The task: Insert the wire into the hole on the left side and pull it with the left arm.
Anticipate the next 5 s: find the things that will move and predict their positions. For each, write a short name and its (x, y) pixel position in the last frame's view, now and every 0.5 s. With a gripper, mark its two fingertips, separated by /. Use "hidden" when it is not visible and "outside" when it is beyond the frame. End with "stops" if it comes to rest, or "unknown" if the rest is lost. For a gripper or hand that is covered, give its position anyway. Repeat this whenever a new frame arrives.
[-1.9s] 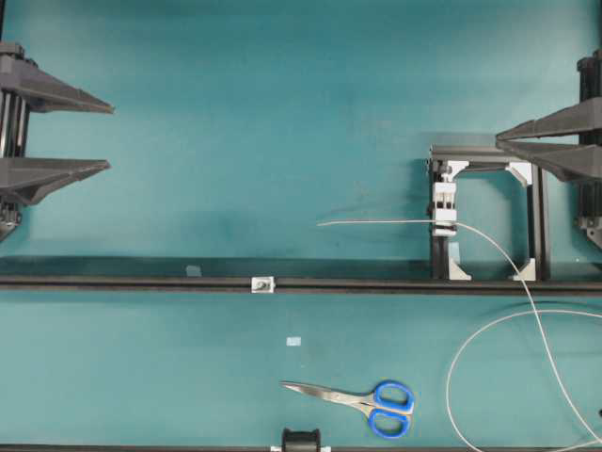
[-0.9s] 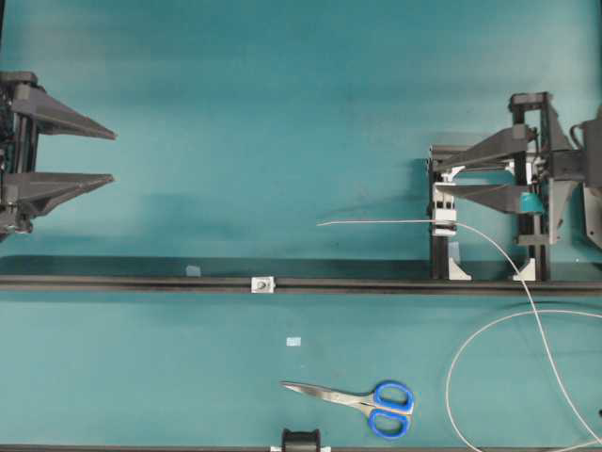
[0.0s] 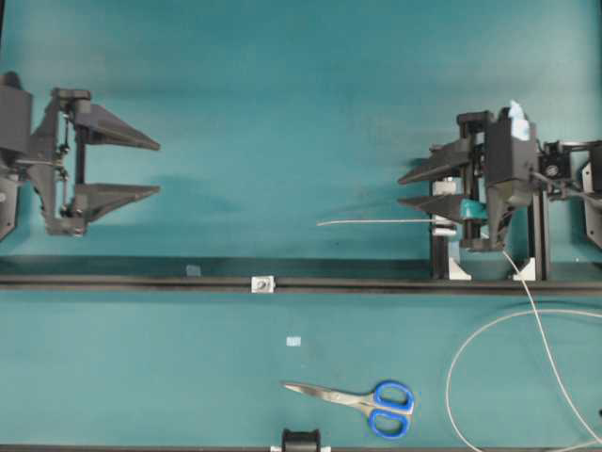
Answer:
thin white wire: (523, 282) (523, 282) (523, 282) (523, 282) (523, 282) (522, 281) (522, 280) (514, 289) (500, 310) (491, 326) (482, 335)
robot's left gripper: (161, 157)/(160, 186) (195, 156)/(195, 209) (198, 157)/(199, 210) (198, 157)/(199, 209) (198, 157)/(199, 209) (198, 157)/(199, 209) (198, 157)/(199, 209) (206, 154)/(207, 208) (214, 161)/(214, 215) (219, 191)/(215, 244) (224, 216)/(217, 268)
robot's right gripper: (408, 207)/(409, 179) (400, 219)/(402, 185) (383, 235)/(387, 184) (370, 236)/(375, 186) (363, 225)/(366, 199) (364, 215)/(365, 212) (368, 207)/(368, 204) (392, 196)/(392, 193) (403, 220)/(403, 217) (375, 255)/(375, 252) (361, 281)/(361, 278)

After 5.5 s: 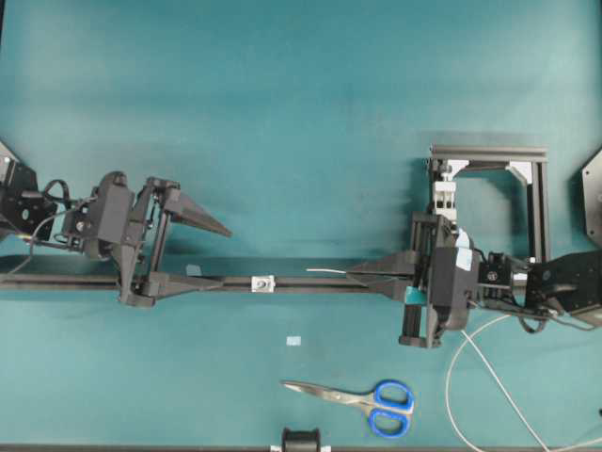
thin white wire: (473, 345) (468, 348) (464, 351) (461, 353) (461, 353) (460, 354) (459, 355) (458, 356) (456, 357) (454, 359) (450, 361)
robot's right gripper: (355, 279)/(355, 277) (353, 276)/(354, 273) (344, 279)/(344, 277) (336, 285)/(337, 282) (336, 289)/(336, 286) (335, 289)/(335, 286) (333, 291)/(334, 288) (331, 290)/(331, 288) (327, 289)/(328, 287) (324, 287)/(324, 285) (318, 288)/(318, 286)

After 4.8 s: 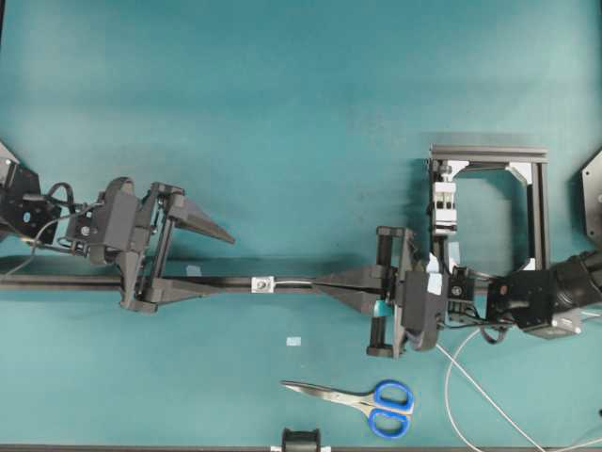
thin white wire: (452, 360) (448, 361) (445, 362) (440, 363) (438, 360) (437, 358) (436, 358) (436, 358) (435, 358) (428, 360) (418, 352)
robot's left gripper: (233, 243)/(222, 294) (233, 244)/(221, 295) (233, 244)/(221, 295) (232, 248)/(220, 299) (234, 249)/(221, 301) (241, 259)/(232, 300) (246, 264)/(239, 301) (245, 282)/(245, 284) (245, 284)/(245, 284) (239, 283)/(239, 283) (204, 278)/(204, 278)
robot's right gripper: (322, 286)/(322, 284) (311, 289)/(311, 287) (303, 290)/(303, 288) (296, 284)/(296, 282) (290, 289)/(290, 287) (287, 290)/(287, 288) (286, 290)/(286, 288) (286, 290)/(286, 288) (288, 290)/(288, 288) (289, 314)/(292, 264) (303, 311)/(305, 260)

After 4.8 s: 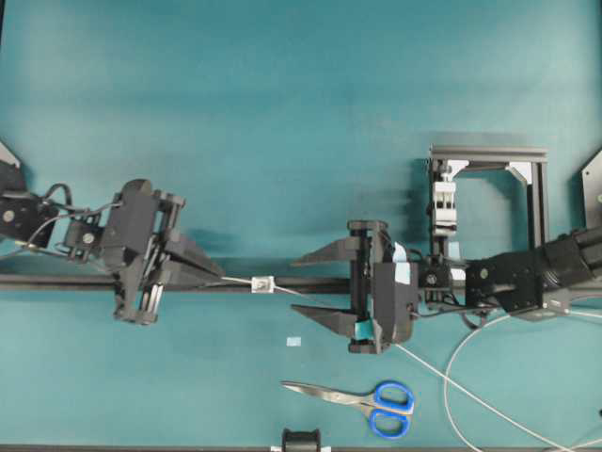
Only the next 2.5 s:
thin white wire: (422, 362) (414, 342) (411, 339) (412, 342) (416, 367) (419, 387)
robot's left gripper: (224, 281)/(224, 281) (179, 278)/(179, 279) (154, 277)/(154, 277) (151, 274)/(149, 278) (163, 234)/(150, 288) (158, 210)/(147, 266)
robot's right gripper: (297, 313)/(300, 262) (305, 310)/(307, 259) (306, 310)/(309, 259) (306, 310)/(309, 259) (311, 308)/(313, 256) (323, 282)/(327, 230)

